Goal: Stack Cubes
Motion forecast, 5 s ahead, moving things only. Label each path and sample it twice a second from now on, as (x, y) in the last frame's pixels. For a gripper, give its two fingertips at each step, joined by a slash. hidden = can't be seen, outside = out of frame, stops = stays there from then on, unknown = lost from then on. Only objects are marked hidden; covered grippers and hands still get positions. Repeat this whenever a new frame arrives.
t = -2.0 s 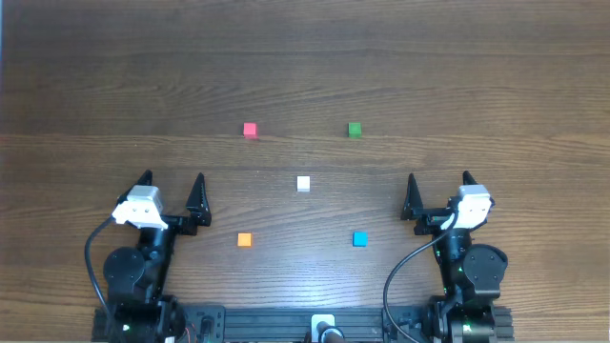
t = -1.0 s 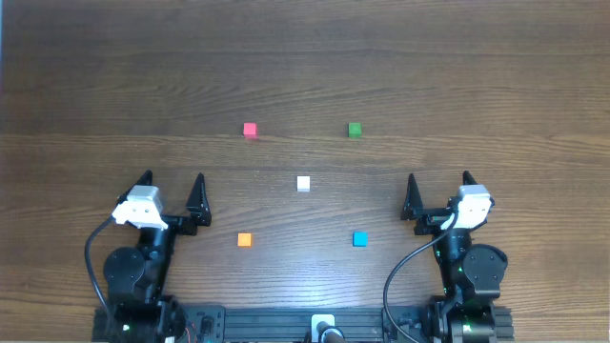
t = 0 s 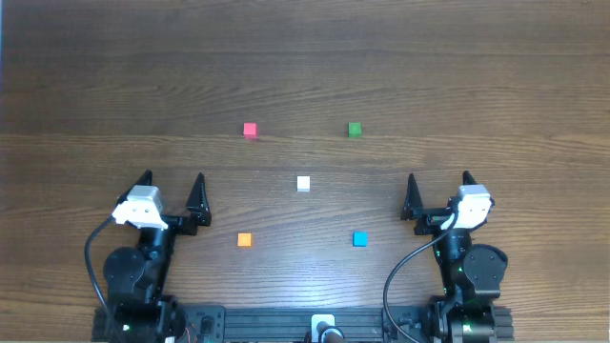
robot's left gripper: (153, 173)/(200, 176) (153, 173)/(200, 176) (148, 175)/(196, 175) (137, 166)/(188, 167) (194, 102)/(240, 101) (225, 119)/(265, 117) (236, 126)/(272, 125) (238, 132)/(272, 133) (237, 132)/(265, 133) (243, 132)/(262, 133) (248, 132)/(259, 133)

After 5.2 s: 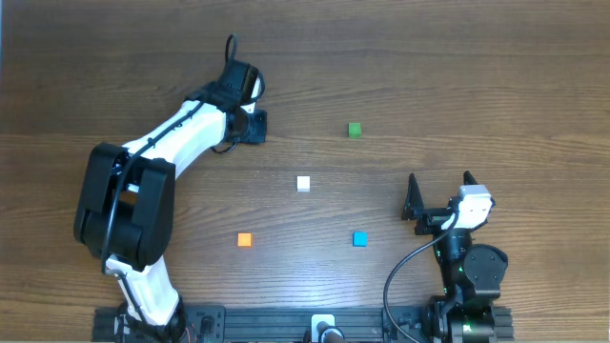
robot's left gripper: (249, 132)/(258, 132) (246, 135)/(255, 135) (301, 144)/(312, 144) (312, 164)/(323, 163) (304, 174)/(314, 173) (303, 175)/(313, 174) (299, 180)/(309, 179) (299, 180)/(309, 179) (288, 180)/(320, 178) (257, 161)/(306, 154) (216, 232)/(261, 225)

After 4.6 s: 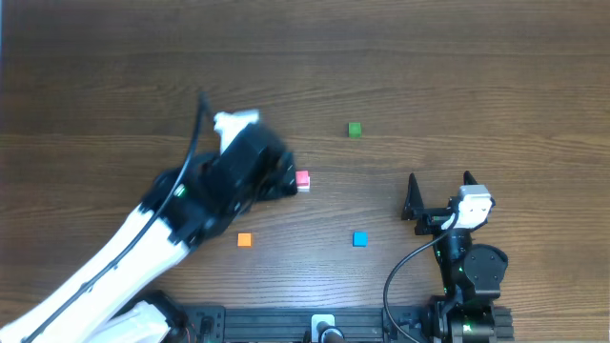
robot's left gripper: (244, 169)/(294, 162) (217, 234)/(261, 227) (230, 235)/(271, 233) (235, 239)/(268, 238) (244, 240)/(261, 239) (247, 240)/(257, 239) (270, 182)/(281, 182) (298, 165)/(309, 165) (308, 169)/(319, 169) (303, 172)/(313, 172) (301, 173)/(311, 172)

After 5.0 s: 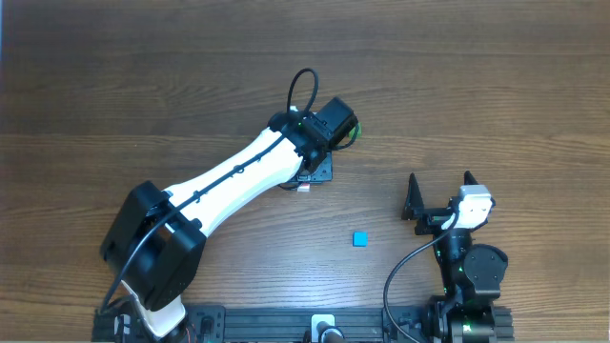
robot's left gripper: (301, 173)/(311, 172) (299, 176)/(309, 175) (300, 174)/(310, 174) (300, 175)/(310, 174) (299, 176)/(309, 175) (299, 175)/(310, 175) (287, 175)/(323, 174) (249, 113)/(297, 101) (99, 108)/(157, 99) (137, 155)/(191, 161) (151, 167)/(202, 174)

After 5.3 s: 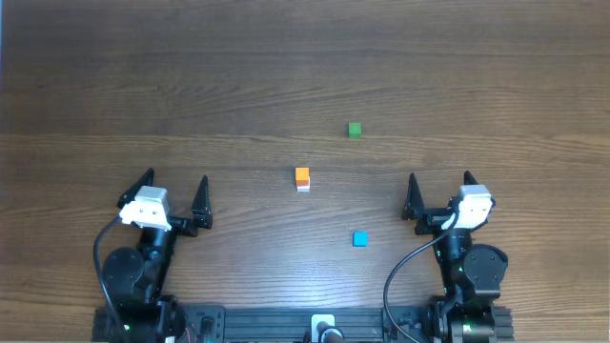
robot's right gripper: (414, 176)/(464, 174) (414, 176)/(464, 174) (414, 176)/(464, 174) (410, 173)/(459, 167) (437, 147)/(506, 133) (365, 98)/(416, 88) (320, 127)/(364, 122) (337, 127)/(380, 129) (336, 132)/(377, 133) (334, 126)/(375, 127) (340, 128)/(368, 128)

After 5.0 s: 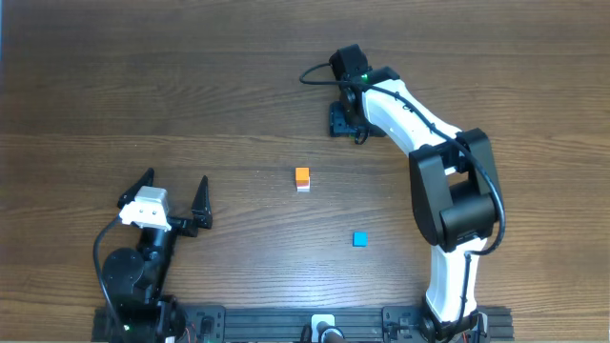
robot's right gripper: (340, 128)/(368, 128) (345, 130)/(363, 130) (349, 130)/(360, 130) (354, 136)/(361, 135) (316, 139)/(323, 137) (280, 170)/(288, 168) (297, 172)/(304, 172) stops

